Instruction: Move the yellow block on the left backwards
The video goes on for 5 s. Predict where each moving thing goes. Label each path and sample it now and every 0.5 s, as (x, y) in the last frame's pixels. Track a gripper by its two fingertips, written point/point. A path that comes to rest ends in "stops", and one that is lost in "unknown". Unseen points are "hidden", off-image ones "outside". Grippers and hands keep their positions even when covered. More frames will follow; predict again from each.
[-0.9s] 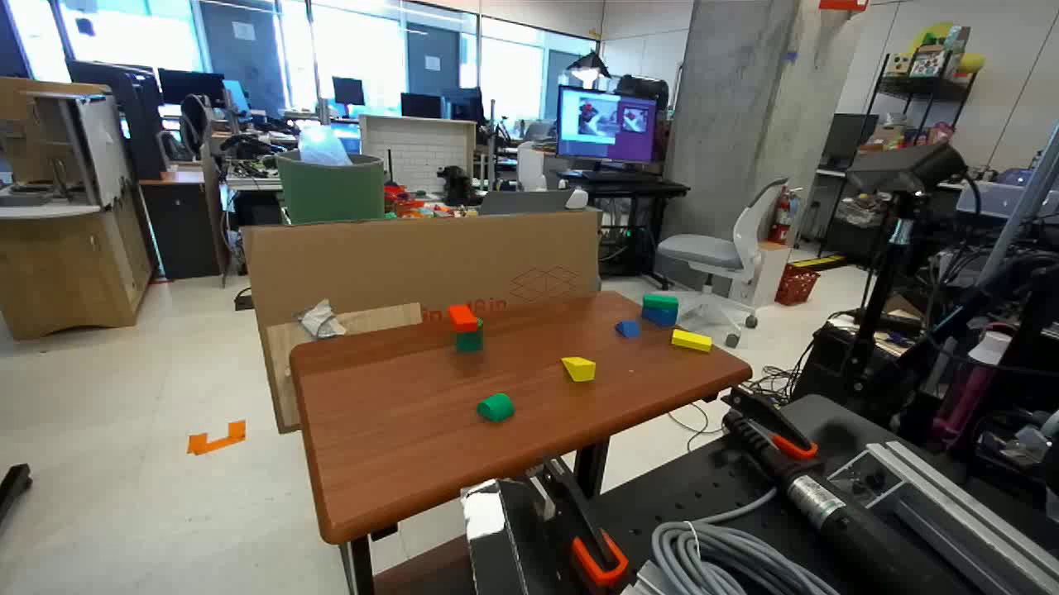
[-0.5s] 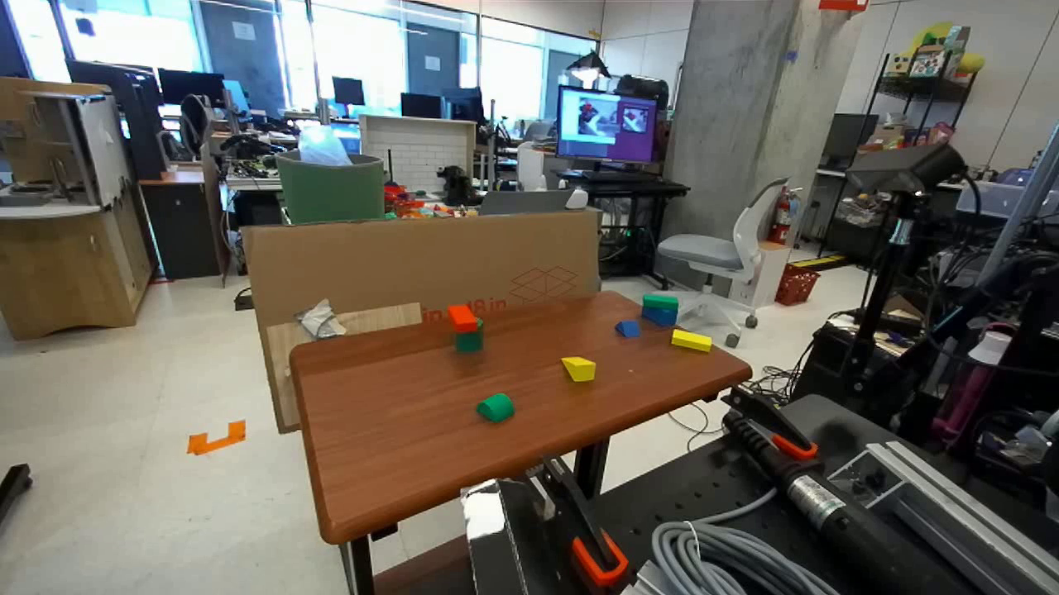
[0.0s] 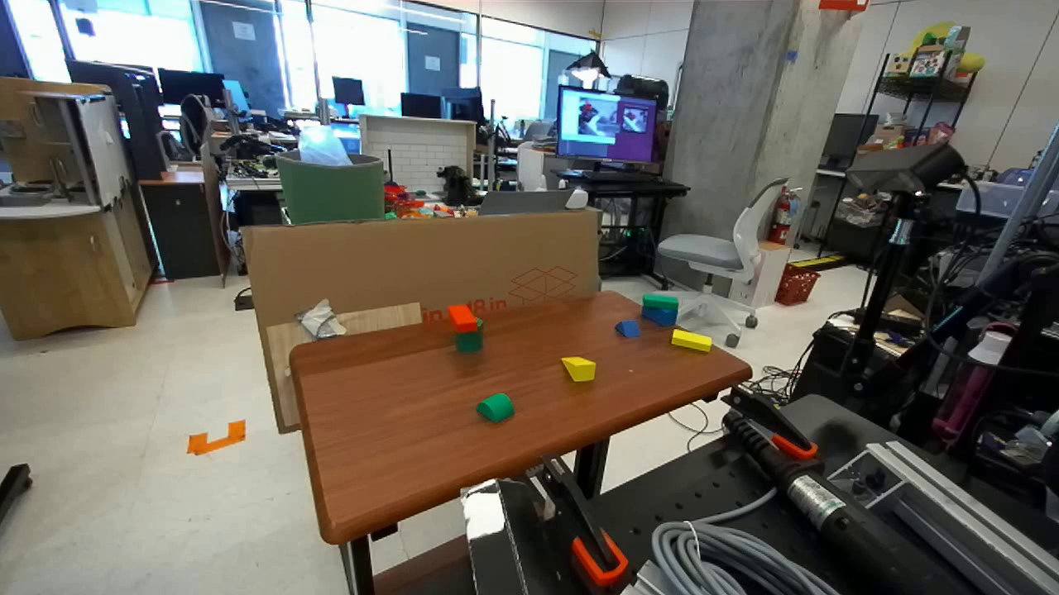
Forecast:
yellow wedge block: (579, 369) (579, 369) (579, 369) (579, 369) (579, 369) (579, 369) (579, 369) (579, 369) (579, 369) (579, 369) (585, 346)
gripper: outside outside outside (649, 118)/(577, 98) (676, 207)/(612, 205) (667, 292)/(605, 298) (644, 325)/(587, 335) (632, 340)/(576, 352) (620, 354)/(566, 368) (603, 369)/(565, 379) (601, 367)/(580, 372)

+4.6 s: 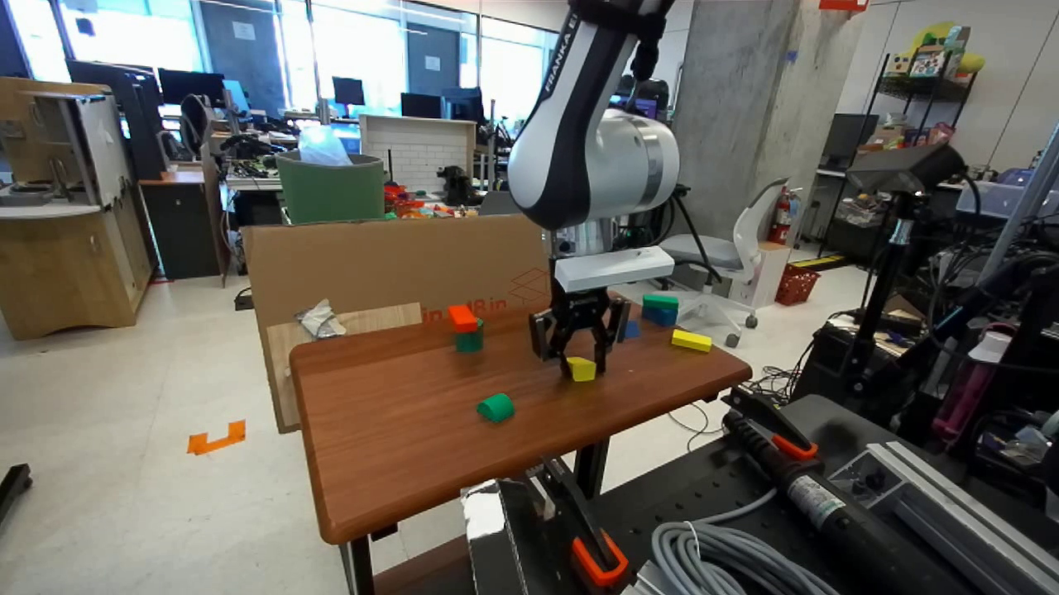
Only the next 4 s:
yellow wedge block: (579, 369) (587, 340) (594, 312) (570, 284) (559, 286) (558, 308) (556, 321) stops
gripper: (599, 370)/(568, 378) (605, 366)/(585, 371) (603, 316)/(583, 319) (579, 287)/(560, 290) (568, 289)/(550, 292) (567, 311)/(551, 315) (565, 323)/(550, 328) (575, 315)/(543, 327) (594, 260)/(557, 269)

